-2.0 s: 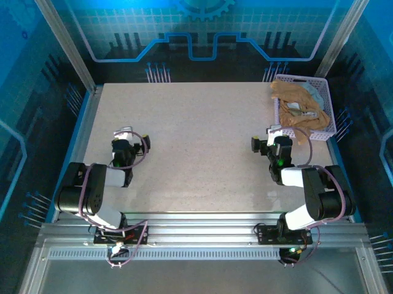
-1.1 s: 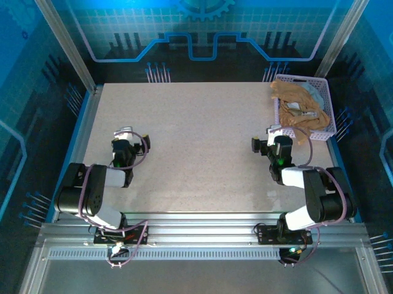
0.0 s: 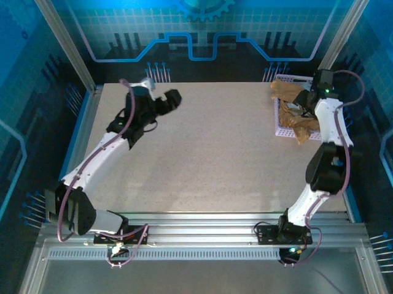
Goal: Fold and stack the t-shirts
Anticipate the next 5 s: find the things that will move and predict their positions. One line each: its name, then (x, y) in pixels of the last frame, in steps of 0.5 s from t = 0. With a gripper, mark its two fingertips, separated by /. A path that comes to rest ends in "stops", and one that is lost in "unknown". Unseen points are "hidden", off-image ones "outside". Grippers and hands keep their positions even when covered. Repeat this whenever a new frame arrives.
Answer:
tan t-shirt: (298, 109) (298, 109) (298, 110) (273, 97) (230, 99) (209, 134) (204, 141) (204, 142) (228, 129) (227, 120) (193, 152)
robot's left gripper: (159, 102)/(176, 94) (185, 119)/(199, 115) (188, 118)/(199, 115) (184, 111)/(195, 108) (150, 111)/(162, 106) (174, 146)/(187, 146) (212, 152)/(227, 160) (229, 151)/(229, 151) (258, 97)/(258, 97) (161, 65)/(162, 65) (142, 141)/(152, 132)
robot's right gripper: (300, 103)/(313, 112) (294, 113)/(303, 120) (299, 115)/(300, 115) (289, 48)/(290, 48) (209, 87)/(210, 88) (222, 135)/(233, 139) (258, 139)/(269, 148) (266, 144)/(277, 153) (274, 138)/(285, 147) (269, 135)/(281, 143) (252, 148)/(263, 155)

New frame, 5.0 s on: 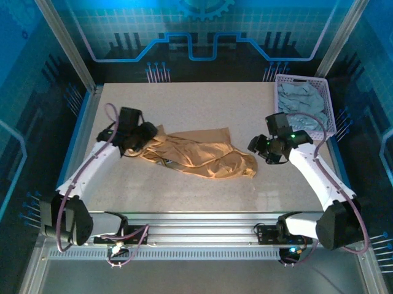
tan t-shirt: (193, 152) (193, 152) (193, 152) (193, 152) (189, 147) (179, 115) (185, 91) (185, 127) (185, 134) (185, 134) (185, 127)
robot's left gripper: (143, 141)/(153, 132) (194, 151)/(205, 147) (176, 156)/(187, 151) (180, 154)/(180, 154) (170, 135)/(170, 135) (151, 75)/(151, 75) (121, 63)/(121, 63) (127, 164)/(132, 154) (148, 187)/(154, 180) (164, 193)/(167, 190) (155, 191)/(156, 190)
robot's right gripper: (252, 149)/(263, 156) (244, 151)/(253, 158) (245, 158)/(254, 165) (249, 169)/(258, 177) (251, 163)/(251, 163) (251, 106)/(252, 106) (271, 89)/(271, 89) (255, 157)/(256, 157) (256, 145)/(256, 146) stops

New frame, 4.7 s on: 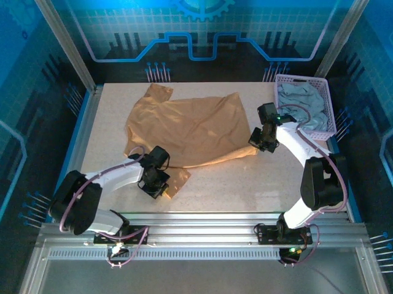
tan t-shirt: (185, 134) (184, 123) (184, 113) (183, 107) (182, 113) (182, 118) (183, 124) (184, 128) (186, 129) (192, 137) (193, 139)
robot's left gripper: (164, 192)/(164, 192) (151, 196)/(151, 196) (137, 122)/(137, 121) (86, 71)/(86, 71) (93, 16)/(93, 16) outside (133, 106)/(133, 106) (155, 180)/(155, 180) (147, 177)/(148, 177) (145, 190)/(145, 190) (146, 186)/(146, 186)
robot's right gripper: (256, 147)/(257, 147) (256, 146)/(256, 146) (257, 106)/(257, 106) (281, 79)/(281, 79) (269, 46)/(269, 46) (286, 9)/(286, 9) (256, 87)/(257, 87) (242, 152)/(243, 152) (260, 145)/(260, 145) (272, 157)/(272, 158) (270, 164)/(271, 164)

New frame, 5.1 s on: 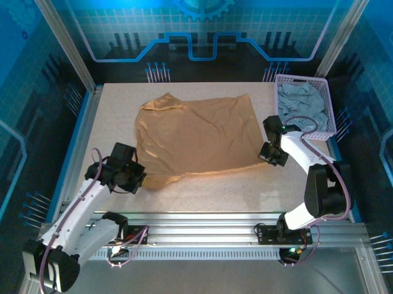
tan t-shirt: (193, 139) (192, 128) (191, 122) (194, 132) (193, 131) (192, 131) (196, 132) (201, 134) stops
robot's left gripper: (144, 178)/(144, 178) (131, 120)/(131, 120) (96, 110)/(96, 109) (130, 50)/(130, 50) (90, 13)/(90, 12) (135, 158)/(135, 158) (160, 180)/(160, 179) (159, 173)/(159, 173) (170, 189)/(170, 189) (154, 166)/(154, 165) (149, 165)/(156, 159)
robot's right gripper: (270, 162)/(270, 162) (266, 118)/(266, 119) (290, 110)/(291, 110) (265, 71)/(265, 72) (290, 35)/(290, 35) (258, 125)/(258, 125) (273, 145)/(274, 145) (280, 151)/(281, 151) (282, 150)/(283, 150) (270, 148)/(270, 149) (265, 152)/(266, 152)

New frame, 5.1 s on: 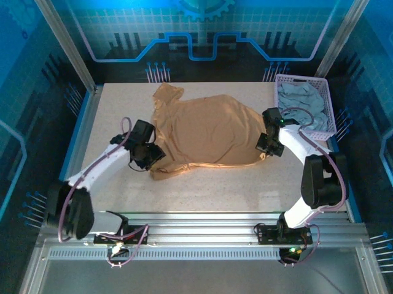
tan t-shirt: (203, 133) (203, 133) (203, 133) (201, 139) (201, 143) (202, 144) (183, 142) (176, 146) stops
robot's left gripper: (154, 164)/(161, 158) (166, 172)/(171, 164) (168, 169)/(168, 169) (177, 191)/(177, 190) (174, 199)/(181, 187) (155, 161)/(158, 154) (129, 148)/(132, 142) (163, 129)/(168, 124) (200, 136)/(202, 134) (197, 140)/(198, 138) (178, 141)/(180, 139)
robot's right gripper: (266, 152)/(266, 152) (265, 155)/(266, 155) (267, 155)/(268, 155) (273, 160)/(273, 160) (276, 164)/(278, 165) (256, 148)/(263, 151) (222, 151)/(227, 153) (233, 124)/(239, 127) (230, 125)/(234, 126) (231, 123)/(231, 123) (205, 132)/(205, 132)

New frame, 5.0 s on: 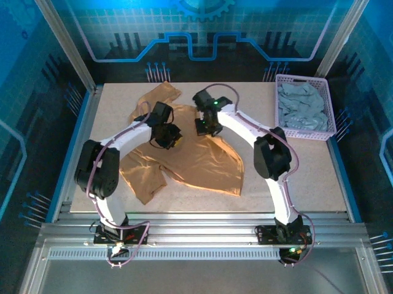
tan t-shirt: (174, 146) (171, 147) (171, 147) (171, 146) (171, 146) (172, 145) (175, 144) (179, 143) (185, 142) stops
robot's left gripper: (178, 142)/(179, 140) (169, 146)/(171, 144) (169, 149)/(170, 148) (169, 149)/(171, 147) (169, 151)/(170, 149) (169, 151)/(170, 149) (170, 151)/(171, 150) (171, 151)/(172, 149) (170, 148)/(172, 146) (151, 142)/(154, 138) (153, 144)/(156, 141)
robot's right gripper: (204, 132)/(204, 132) (190, 143)/(199, 142) (202, 138)/(204, 138) (200, 140)/(202, 140) (195, 133)/(199, 134) (199, 135)/(200, 135) (212, 117)/(213, 117) (242, 105)/(242, 106) (255, 107)/(256, 108) (242, 116)/(252, 121) (231, 146)/(239, 150)

